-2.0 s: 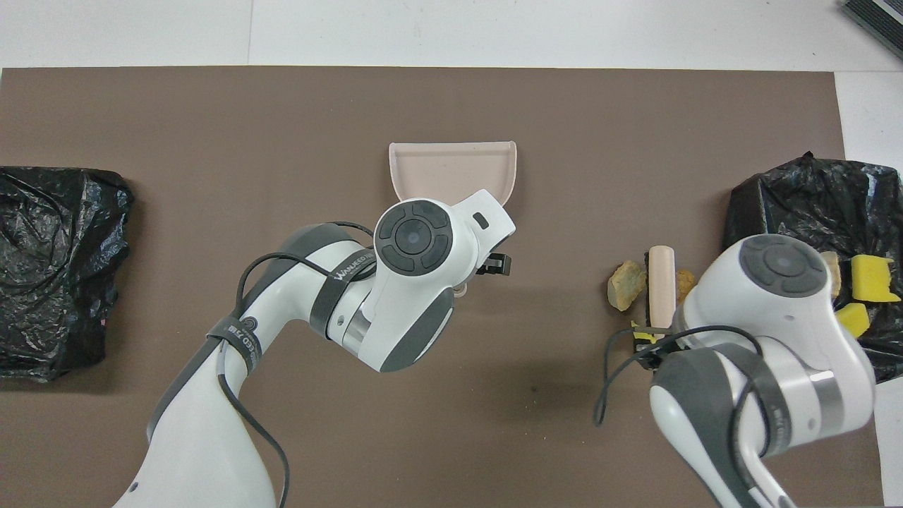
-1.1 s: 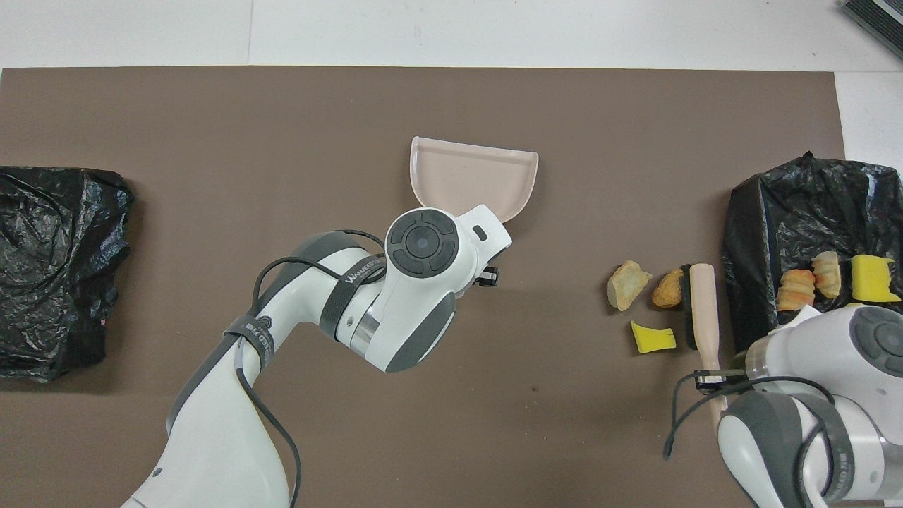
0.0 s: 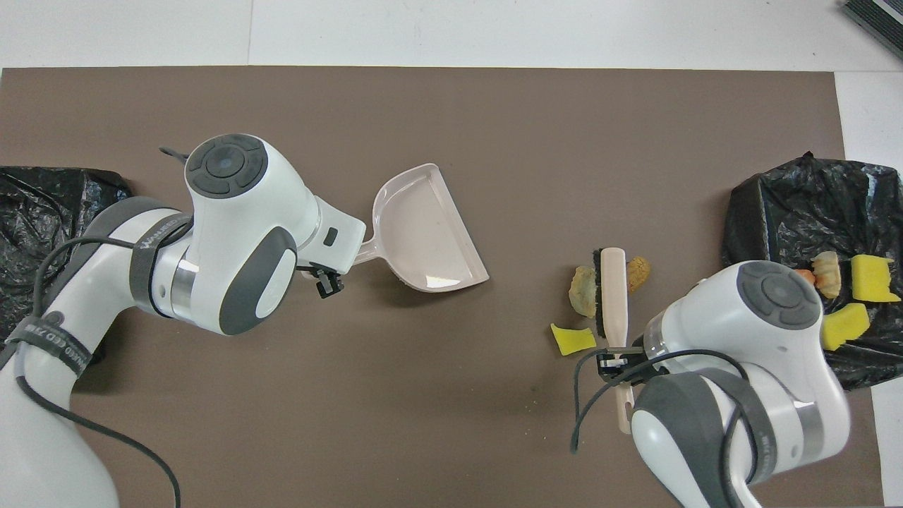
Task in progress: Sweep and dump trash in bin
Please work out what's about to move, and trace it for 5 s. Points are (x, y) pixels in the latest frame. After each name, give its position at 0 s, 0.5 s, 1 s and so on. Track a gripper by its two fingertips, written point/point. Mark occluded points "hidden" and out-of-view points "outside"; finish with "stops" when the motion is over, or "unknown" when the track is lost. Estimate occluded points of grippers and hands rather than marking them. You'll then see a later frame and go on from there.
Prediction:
pale pink dustpan: (415, 234) (392, 283) (390, 292) (389, 292) (389, 292) (392, 292) (421, 318) (417, 320) (413, 316) (412, 316) (404, 309)
beige hand brush: (615, 337) (688, 320) (679, 338) (632, 347) (612, 347) (611, 347) (606, 350) (590, 354) (545, 359) (485, 359) (466, 355)
pale striped bread piece: (586, 291) (586, 291) (586, 291) (572, 289) (555, 291) (555, 291) (550, 291) (535, 294) (490, 297) (440, 295) (408, 289)
golden brown nugget: (629, 277) (629, 277) (629, 277) (600, 289) (582, 291) (581, 291) (577, 292) (561, 295) (516, 299) (463, 298) (430, 291)
yellow and green sponge piece: (573, 339) (573, 339) (573, 339) (573, 339) (573, 339) (573, 339) (571, 339) (555, 340) (515, 343) (462, 344) (425, 338)
robot's left gripper: (335, 274)/(328, 257) (303, 307)/(301, 289) (302, 332)/(295, 305) (319, 344)/(304, 294) (317, 331)/(311, 314) (319, 323)/(315, 306) (347, 337)/(345, 320) (344, 345)/(340, 328) (341, 352)/(336, 335) stops
robot's right gripper: (629, 380)/(614, 380) (709, 362)/(694, 363) (702, 377)/(688, 378) (648, 386)/(634, 387) (624, 387)/(610, 387) (624, 387)/(610, 387) (619, 389)/(604, 389) (606, 394)/(592, 394) (565, 402)/(550, 402) (486, 406)/(471, 407) (471, 402)/(456, 403)

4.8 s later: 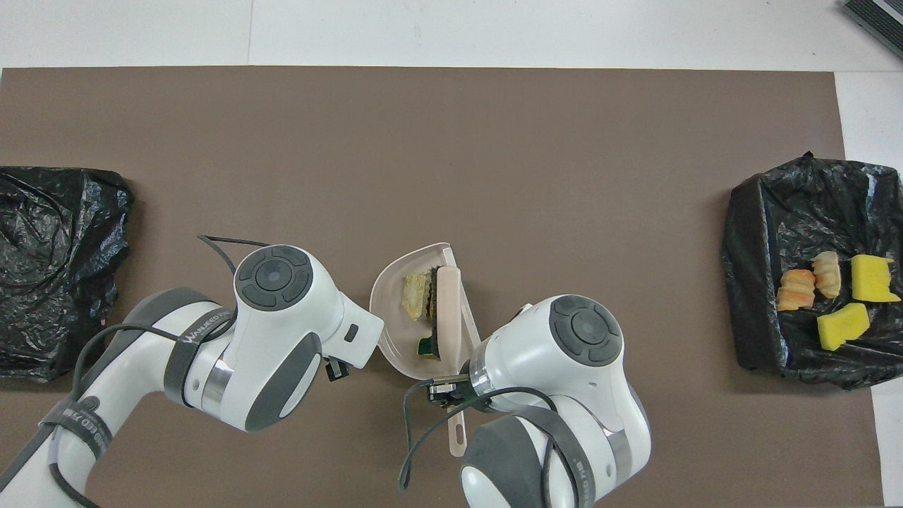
pale pink dustpan: (411, 316) (394, 298) (314, 241) (188, 232) (54, 230) (13, 247) (3, 278) hidden hidden hidden hidden
beige hand brush: (450, 357) (495, 353) (474, 390) (447, 416) (432, 425) stops
pale striped bread piece: (415, 295) (395, 278) (313, 214) (187, 204) (51, 212) hidden hidden hidden (32, 237) stops
golden brown nugget: (436, 296) (421, 281) (341, 214) (217, 202) (73, 212) (3, 226) hidden hidden (61, 248) stops
yellow and green sponge piece: (429, 346) (418, 323) (351, 258) (231, 248) (84, 258) (6, 270) hidden hidden hidden hidden hidden
robot's left gripper: (340, 351)/(334, 334) (321, 340)/(314, 324) (250, 301)/(239, 287) (109, 305)/(99, 290) outside outside outside outside outside outside outside
robot's right gripper: (463, 400)/(448, 401) (511, 398)/(495, 399) (492, 431)/(476, 432) (459, 466)/(444, 467) (465, 464)/(428, 467) (494, 443)/(433, 447) (565, 393)/(498, 405) (689, 307)/(619, 330) (807, 261)/(729, 282) (876, 255)/(792, 256) (876, 250)/(793, 249)

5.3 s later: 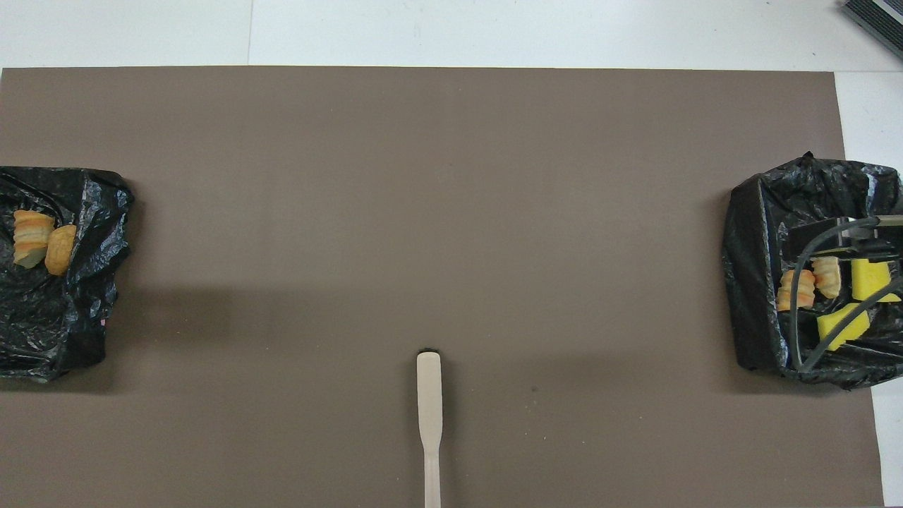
pale pink dustpan: hidden hidden hidden (66, 211) (170, 207) (294, 201) (408, 203) (436, 216) (436, 225) stops
robot's left gripper: outside outside outside outside (41, 239)/(33, 215) (244, 276)/(226, 263) (384, 270)/(365, 265) (428, 286)/(410, 284) (429, 297)/(412, 295) (443, 287)/(406, 284) (424, 270)/(371, 270)
robot's right gripper: (872, 251)/(790, 250) (870, 244)/(790, 239) (855, 237)/(779, 231) (843, 223)/(766, 218) (850, 227)/(773, 221) (857, 240)/(778, 234) stops

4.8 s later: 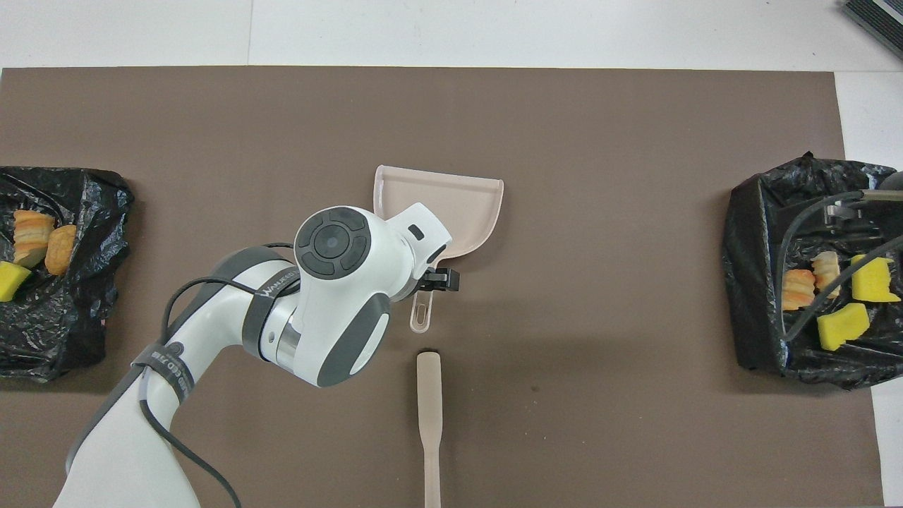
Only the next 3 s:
robot's left gripper: (442, 282)/(390, 279) (367, 248)/(310, 253) (256, 242)/(194, 246) (174, 248)/(104, 251) (96, 253)/(12, 259) (94, 264)/(8, 269) (93, 264)/(7, 271)

